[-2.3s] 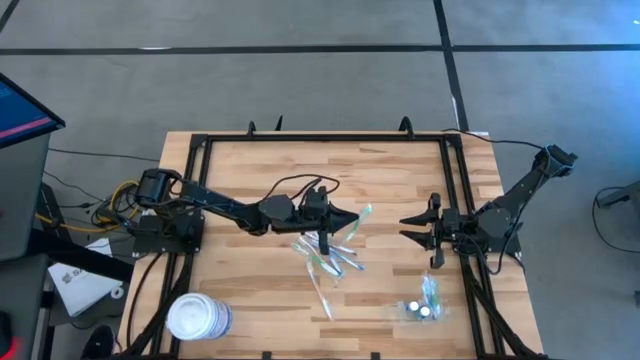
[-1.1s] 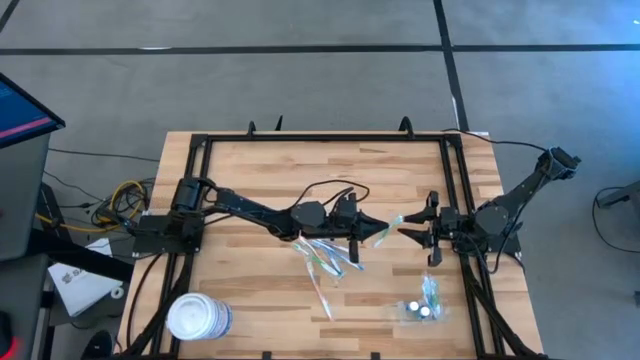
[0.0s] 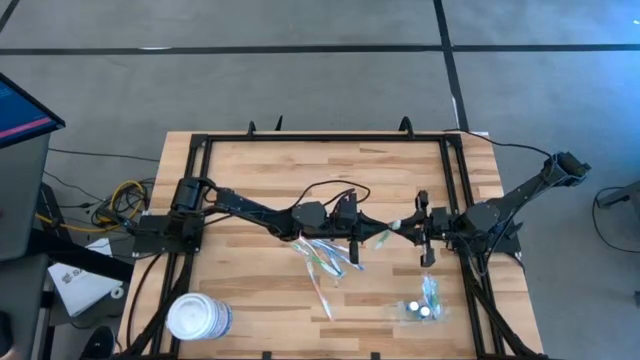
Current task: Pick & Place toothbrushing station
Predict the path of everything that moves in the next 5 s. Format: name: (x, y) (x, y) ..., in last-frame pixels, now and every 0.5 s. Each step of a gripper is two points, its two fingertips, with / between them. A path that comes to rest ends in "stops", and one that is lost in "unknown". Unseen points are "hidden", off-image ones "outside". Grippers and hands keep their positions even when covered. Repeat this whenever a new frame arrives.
green toothbrush: (387, 234) (390, 239) (393, 245) (400, 266) (405, 284) (407, 298) (406, 305) (406, 308) (408, 310) stops
robot's right gripper: (388, 229)/(388, 227) (389, 232)/(389, 231) (394, 239)/(393, 239) (402, 257)/(402, 257) (406, 279)/(405, 279) (406, 293)/(406, 293) (404, 300)/(404, 299) (404, 304)/(404, 303) (406, 308)/(406, 308) stops

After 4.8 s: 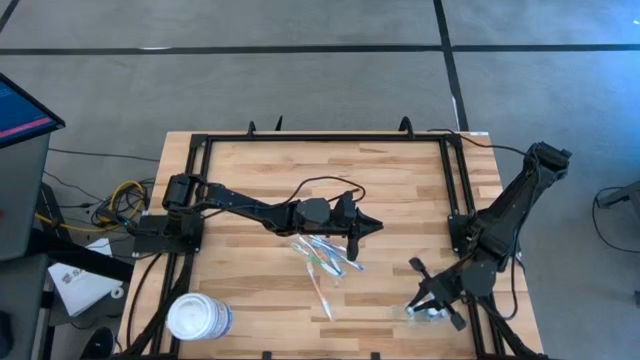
robot's left gripper: (383, 224)/(383, 227) (382, 225)/(382, 227) (382, 225)/(382, 228) (382, 225)/(382, 228) (382, 225)/(382, 228) (377, 229)/(377, 231) (354, 229)/(354, 232) (338, 233)/(339, 235) (320, 237)/(320, 239) (310, 241)/(311, 243) (306, 239)/(306, 245)
robot's right gripper: (408, 312)/(408, 312) (406, 308)/(406, 307) (408, 309)/(405, 305) (408, 310)/(406, 305) (411, 312)/(405, 302) (413, 307)/(405, 293) (404, 292)/(399, 280) (396, 281)/(392, 271) stops

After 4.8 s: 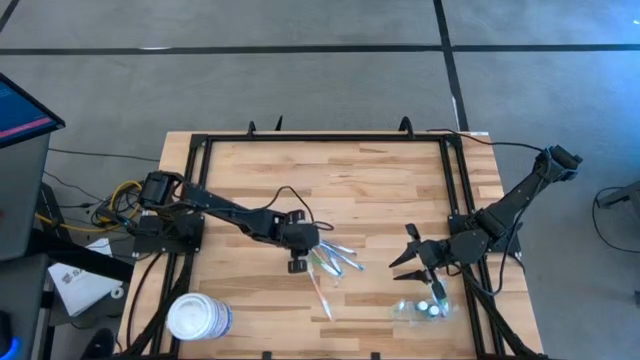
blue toothbrush: (338, 254) (339, 254) (340, 254) (341, 255) (341, 256) (338, 255) (335, 254) (339, 252) (347, 250) (356, 249) (364, 247)
robot's left gripper: (310, 242)/(310, 246) (309, 237)/(310, 244) (310, 237)/(310, 244) (310, 238)/(311, 244) (311, 242)/(311, 242) (316, 241)/(316, 241) (326, 239)/(326, 239) (334, 235)/(334, 235) (343, 237)/(343, 237) (363, 237)/(363, 237) (364, 237)/(364, 237)
robot's right gripper: (394, 278)/(390, 267) (393, 278)/(390, 267) (394, 278)/(390, 268) (393, 278)/(390, 268) (393, 278)/(390, 268) (392, 277)/(389, 267) (379, 267)/(376, 257) (375, 260)/(373, 250) (372, 254)/(371, 244) (372, 253)/(370, 243) (369, 246)/(368, 237)

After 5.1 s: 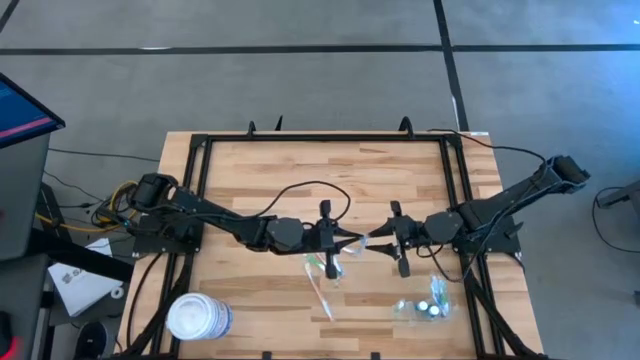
blue toothbrush: (363, 247) (364, 247) (364, 248) (376, 256) (394, 270) (406, 286) (406, 296) (406, 302) stops
robot's left gripper: (364, 236)/(364, 236) (364, 233)/(364, 233) (364, 233)/(364, 233) (358, 217)/(358, 219) stops
robot's right gripper: (366, 247)/(365, 237) (360, 246)/(360, 238) (360, 243)/(360, 243) (372, 252)/(372, 252) (393, 269)/(393, 269) (405, 280)/(405, 279) (404, 289)/(404, 289) (402, 296)/(402, 295) (403, 298)/(403, 295) (405, 300)/(403, 292) (410, 300)/(407, 290)

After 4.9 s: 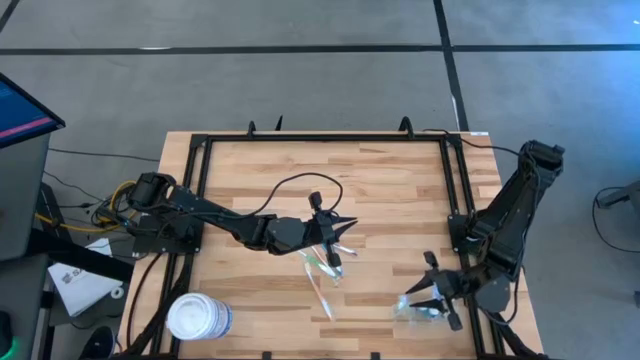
robot's left gripper: (357, 219)/(357, 220) (355, 226)/(355, 228) (343, 238)/(343, 239) (323, 236)/(323, 237) (308, 229)/(308, 231) (303, 227)/(305, 232) (305, 227)/(307, 233) (305, 228)/(307, 233) (302, 226)/(304, 231) (305, 230)/(306, 235) (305, 237)/(306, 243)
robot's right gripper: (410, 305)/(407, 294) (414, 292)/(411, 282) (406, 277)/(404, 267) (398, 257)/(398, 248) (396, 251)/(396, 242) stops

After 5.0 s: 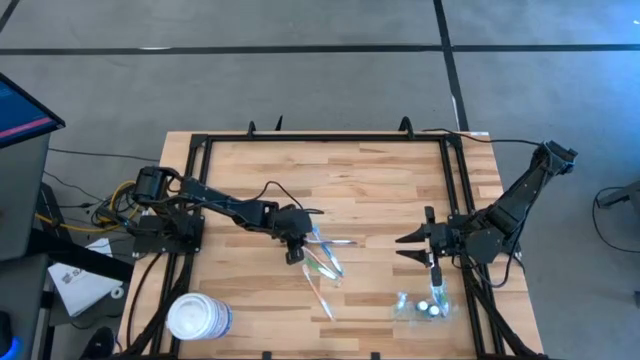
purple toothbrush: (327, 241) (325, 240) (327, 234) (341, 246) (359, 247) (363, 243) (362, 229) (364, 225) stops
robot's left gripper: (305, 237)/(306, 243) (302, 236)/(303, 241) (303, 239)/(304, 239) (318, 245)/(318, 245) (333, 247)/(333, 247) (341, 245)/(341, 245) (341, 233)/(341, 233) stops
robot's right gripper: (396, 251)/(396, 242) (396, 251)/(396, 242) (396, 251)/(396, 242) (395, 252)/(395, 242) (389, 251)/(389, 242) (381, 252)/(381, 242) (370, 249)/(370, 240) (356, 244)/(356, 235) (352, 236)/(352, 228) (351, 230)/(351, 222) (351, 229)/(351, 220)

